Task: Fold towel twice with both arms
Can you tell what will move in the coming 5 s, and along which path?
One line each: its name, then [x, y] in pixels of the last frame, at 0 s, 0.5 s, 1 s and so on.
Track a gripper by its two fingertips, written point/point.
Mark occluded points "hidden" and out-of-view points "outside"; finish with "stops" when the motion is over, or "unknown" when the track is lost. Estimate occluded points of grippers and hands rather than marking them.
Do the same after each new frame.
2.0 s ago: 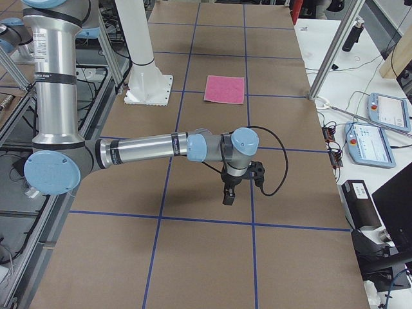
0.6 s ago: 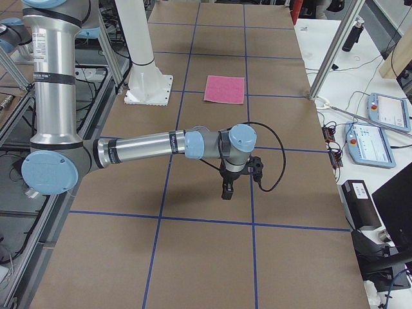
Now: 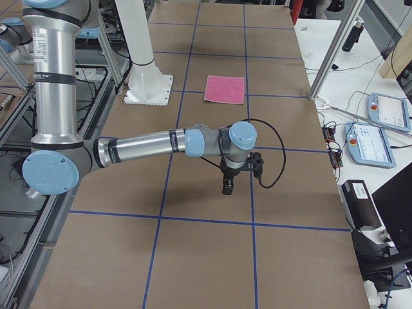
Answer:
robot's right gripper: [225, 171]/[225, 191] [228, 164]/[228, 184] [231, 138]/[229, 155] [231, 102]/[226, 117] [218, 87]/[210, 98] [213, 85]/[205, 94] [213, 87]/[205, 95] [212, 90]/[204, 97] [210, 92]/[203, 99] [209, 96]/[204, 101] [209, 98]/[204, 102]

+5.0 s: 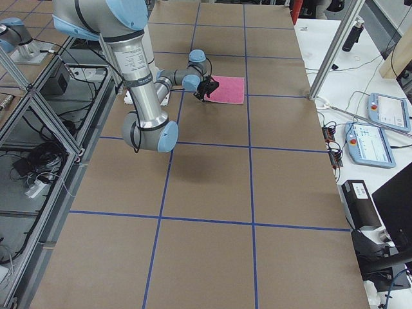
robot's left gripper: [231, 0]/[231, 4] outside/[231, 4] outside/[231, 4] [231, 0]/[233, 4] [233, 13]/[236, 16] [228, 33]/[235, 36] [216, 54]/[223, 57] [208, 68]/[214, 72] [204, 74]/[209, 79] [204, 77]/[208, 80] [204, 78]/[208, 81]

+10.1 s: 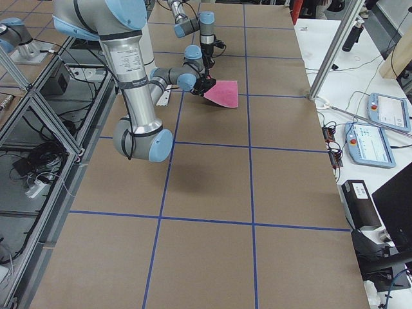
robot's left gripper: [207, 75]/[207, 75] [207, 75]/[207, 75] [211, 73]/[211, 73] [220, 74]/[220, 74] [225, 76]/[225, 76] [228, 76]/[228, 76] [231, 77]/[231, 77] [233, 78]/[233, 78] stops
robot's right gripper: [203, 96]/[202, 96] [202, 95]/[202, 95] [203, 94]/[202, 94] [213, 94]/[212, 94] [219, 95]/[219, 95] [220, 95]/[219, 96] [222, 97]/[222, 97] [227, 99]/[227, 99] [230, 99]/[230, 99] stops

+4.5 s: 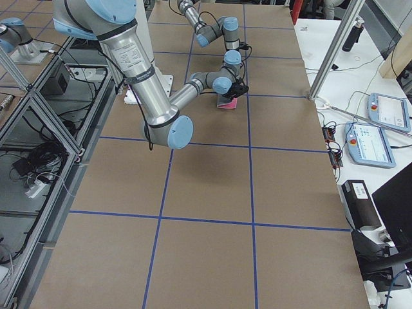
robot's left gripper: [235, 77]/[235, 77] [236, 78]/[236, 78] [238, 78]/[239, 78] [240, 73]/[249, 74] [242, 70]/[252, 72] [241, 70]/[252, 72] [234, 74]/[245, 75] [223, 78]/[235, 80] [214, 88]/[226, 91] [216, 95]/[227, 98] [213, 99]/[223, 102]
robot's right gripper: [232, 99]/[232, 99] [233, 99]/[233, 99] [236, 98]/[230, 101] [240, 95]/[227, 102] [235, 93]/[222, 100] [231, 95]/[217, 100] [241, 98]/[227, 105] [242, 99]/[228, 105] [245, 100]/[231, 108] [247, 106]/[233, 114] [246, 110]/[233, 117]

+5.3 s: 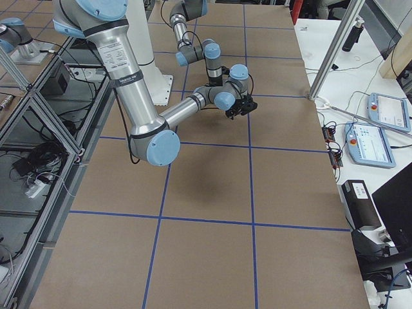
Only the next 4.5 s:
pink and grey towel: [229, 94] [229, 94] [228, 94] [228, 94] [228, 94] [228, 94] [227, 94] [225, 94] [223, 93] [220, 90]
robot's left gripper: [213, 101]/[223, 104] [215, 102]/[225, 105] [215, 103]/[224, 105] [214, 104]/[222, 106] [215, 105]/[221, 106] [218, 106]/[218, 106] [216, 102]/[216, 102] [211, 94]/[211, 94] [202, 87]/[202, 87] [197, 78]/[197, 78]

